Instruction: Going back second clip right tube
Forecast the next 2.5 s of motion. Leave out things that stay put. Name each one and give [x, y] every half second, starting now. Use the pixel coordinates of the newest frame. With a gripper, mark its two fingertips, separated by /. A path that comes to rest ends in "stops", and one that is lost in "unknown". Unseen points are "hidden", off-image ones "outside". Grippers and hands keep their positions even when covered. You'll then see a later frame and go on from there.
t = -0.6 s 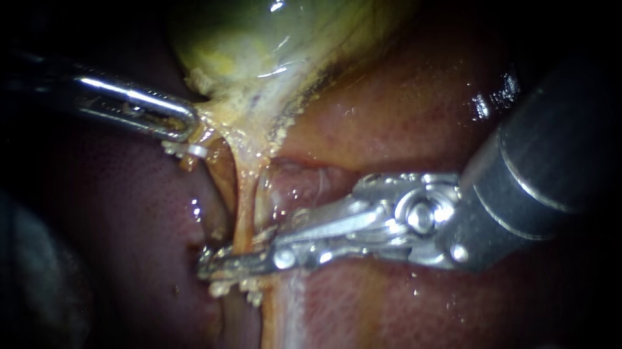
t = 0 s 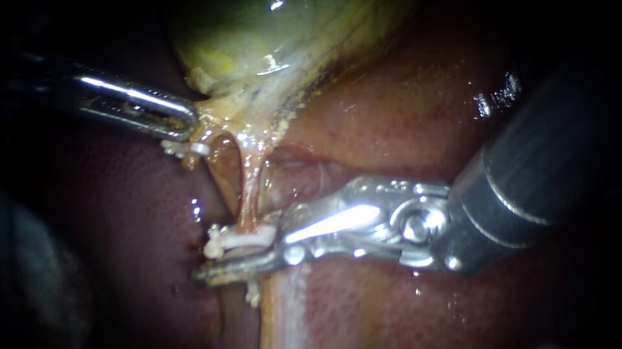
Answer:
white surgical clip: [240, 239] [248, 238] [257, 236] [264, 235] [270, 238] [286, 248]
white surgical clip: [248, 266] [253, 261] [259, 257] [264, 254] [269, 257] [285, 264]
white surgical clip: [186, 148] [185, 149] [184, 150] [184, 150] [197, 154] [232, 172]
green gallbladder: [287, 49] [286, 49] [285, 49] [285, 50] [289, 52] [299, 60]
thin tan tissue tube: [249, 221] [253, 221] [258, 222] [262, 222] [269, 226] [292, 237]
left gripper: [198, 118]/[192, 135] [197, 118]/[191, 135] [195, 118]/[190, 135] [196, 118]/[190, 136] [209, 123]/[203, 139] [243, 142]/[235, 158]
right gripper: [207, 244]/[194, 277] [256, 217]/[248, 262] [305, 190]/[301, 247] [348, 167]/[348, 235] [364, 165]/[367, 235] [371, 167]/[374, 236]

